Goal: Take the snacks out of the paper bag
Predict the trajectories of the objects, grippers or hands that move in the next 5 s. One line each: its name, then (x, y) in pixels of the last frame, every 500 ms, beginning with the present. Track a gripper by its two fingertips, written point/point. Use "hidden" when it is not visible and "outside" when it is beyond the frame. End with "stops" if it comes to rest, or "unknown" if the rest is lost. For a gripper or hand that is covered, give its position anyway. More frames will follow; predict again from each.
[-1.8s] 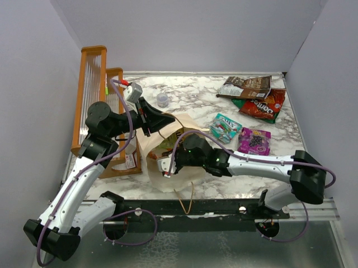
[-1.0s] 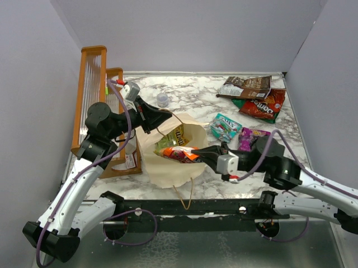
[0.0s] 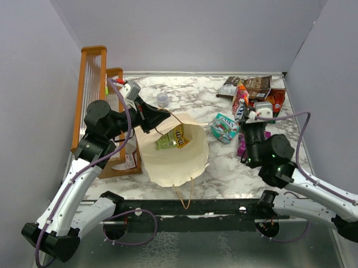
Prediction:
orange Fox's candy packet: (241, 102) (246, 108) (250, 119) (251, 132) (247, 126) (244, 121) stops
robot's right gripper: (244, 102)/(245, 102) (251, 109)/(252, 109) (258, 125)/(259, 126) (263, 140)/(264, 142) (267, 128)/(274, 137) (235, 115)/(252, 110) (181, 164)/(180, 140) (166, 158)/(167, 145) (170, 160)/(172, 150) (174, 148)/(179, 138) (178, 153)/(184, 141)

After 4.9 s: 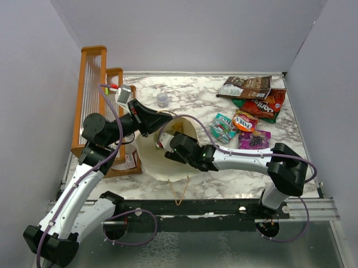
cream paper bag: (167, 149) (169, 146) (171, 142) (172, 138) (173, 137) (174, 136) (175, 134) (178, 136) (184, 141) (181, 139) (178, 134)
yellow M&M's packet: (178, 132) (179, 130) hidden hidden (178, 128) hidden hidden hidden (182, 125) hidden hidden
robot's left gripper: (172, 115)/(172, 115) (171, 112)/(171, 112) (171, 112)/(171, 112) (173, 122)/(173, 122) (176, 119)/(176, 119) (181, 120)/(181, 120) (183, 123)/(183, 123) (180, 125)/(180, 125) (177, 127)/(177, 127) (179, 129)/(179, 129) (180, 131)/(180, 131)
robot's right gripper: (178, 152)/(184, 140) (168, 158)/(177, 148) (168, 156)/(179, 150) (168, 147)/(180, 140) (165, 144)/(173, 137) (163, 139)/(172, 131) (163, 135)/(169, 130) (168, 134)/(169, 134) (172, 137)/(174, 135) (171, 137)/(182, 128) (161, 126)/(168, 121)

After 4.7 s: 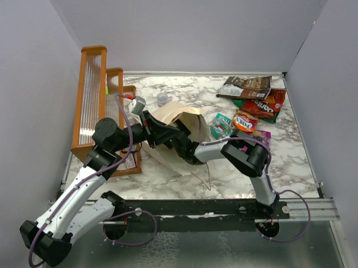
cream paper bag: (177, 137) (179, 131) (182, 127) (181, 136) (179, 142) (170, 136) (169, 136) (169, 136) stops
yellow M&M's packet: hidden hidden hidden (169, 150) (163, 155) (177, 140) (218, 103) (232, 115) (224, 148) (222, 155) (222, 155)
light green snack packet: hidden hidden hidden hidden (164, 137) (164, 130) stops
robot's left gripper: (180, 130)/(180, 130) (180, 131)/(180, 131) (177, 128)/(177, 128) (171, 115)/(171, 115) (172, 114)/(172, 114) (167, 116)/(167, 116) (167, 117)/(167, 117) (167, 118)/(167, 118) (170, 121)/(170, 121) stops
robot's right gripper: (168, 135)/(179, 126) (162, 124)/(165, 121) (165, 129)/(167, 126) (169, 150)/(170, 148) (165, 160)/(166, 157) (173, 150)/(175, 147) (209, 111)/(213, 109) (225, 126)/(228, 126) (224, 156)/(227, 158) (207, 144)/(221, 142) (177, 179)/(179, 160)

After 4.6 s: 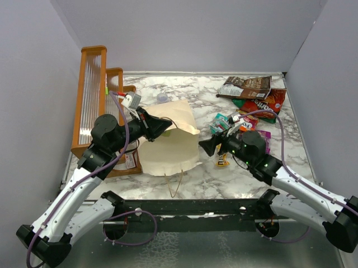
light green snack packet: (165, 131) (165, 131) (165, 131) hidden hidden hidden hidden hidden (180, 130) (177, 129) (177, 129)
robot's left gripper: (172, 121)/(172, 121) (172, 121)/(172, 121) (173, 121)/(173, 121) (174, 124)/(174, 124) (177, 127)/(177, 127) (179, 127)/(179, 127) (178, 126)/(178, 126) (177, 124)/(177, 124) (176, 121)/(176, 121) (170, 115)/(170, 115) (169, 116)/(169, 116)
robot's right gripper: (199, 142)/(211, 136) (167, 181)/(170, 164) (157, 158)/(160, 149) (156, 148)/(157, 136) (155, 145)/(157, 132) (152, 133)/(154, 123) (157, 130)/(157, 130) (155, 134)/(158, 127) (158, 140)/(165, 131) (164, 141)/(167, 138) (163, 141)/(173, 131)

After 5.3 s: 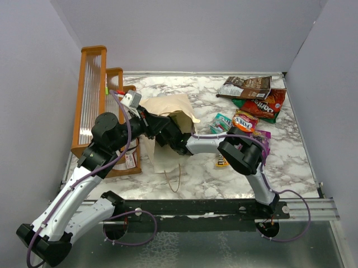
cream paper bag: (169, 132) (170, 130) (170, 134) (168, 133) (165, 137) (168, 140) (168, 139) (167, 137) (165, 135) stops
light green snack packet: hidden (172, 123) (172, 128) hidden hidden hidden hidden hidden (165, 133) (162, 136) (164, 137)
robot's left gripper: (170, 118)/(170, 118) (170, 119)/(170, 119) (169, 117)/(169, 117) (166, 113)/(166, 113) (166, 113)/(166, 113) (165, 114)/(165, 114) (166, 114)/(166, 114) (166, 113)/(166, 113) (165, 116)/(165, 116) (163, 115)/(163, 115) (164, 111)/(164, 111)
robot's right gripper: (160, 137)/(169, 129) (162, 134)/(163, 134) (158, 144)/(164, 138) (165, 140)/(174, 131) (166, 138)/(169, 129) (164, 148)/(164, 136) (166, 150)/(164, 138) (165, 145)/(163, 136) (160, 133)/(159, 129) (162, 131)/(162, 131) (163, 145)/(163, 144)

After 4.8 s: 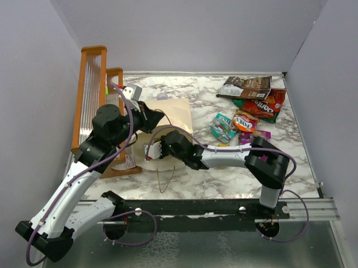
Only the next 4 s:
cream paper bag: (164, 135) (162, 135) (161, 135) (172, 140) (184, 140) (181, 139) stops
light green snack packet: (161, 137) (169, 137) (186, 122) (223, 90) (224, 124) (227, 129) (229, 131) stops
robot's left gripper: (164, 113)/(164, 113) (163, 107)/(163, 107) (158, 102)/(158, 102) (163, 94)/(163, 94) (169, 102)/(169, 102) (154, 106)/(155, 106) (131, 98)/(152, 99) (105, 99)/(129, 100) (99, 109)/(122, 110)
robot's right gripper: (161, 138)/(161, 137) (163, 147)/(163, 146) (184, 133)/(185, 132) (224, 87)/(224, 86) (227, 123)/(228, 123) (233, 119)/(234, 118) (218, 130)/(236, 126) (227, 105)/(247, 100) (265, 104)/(286, 102)

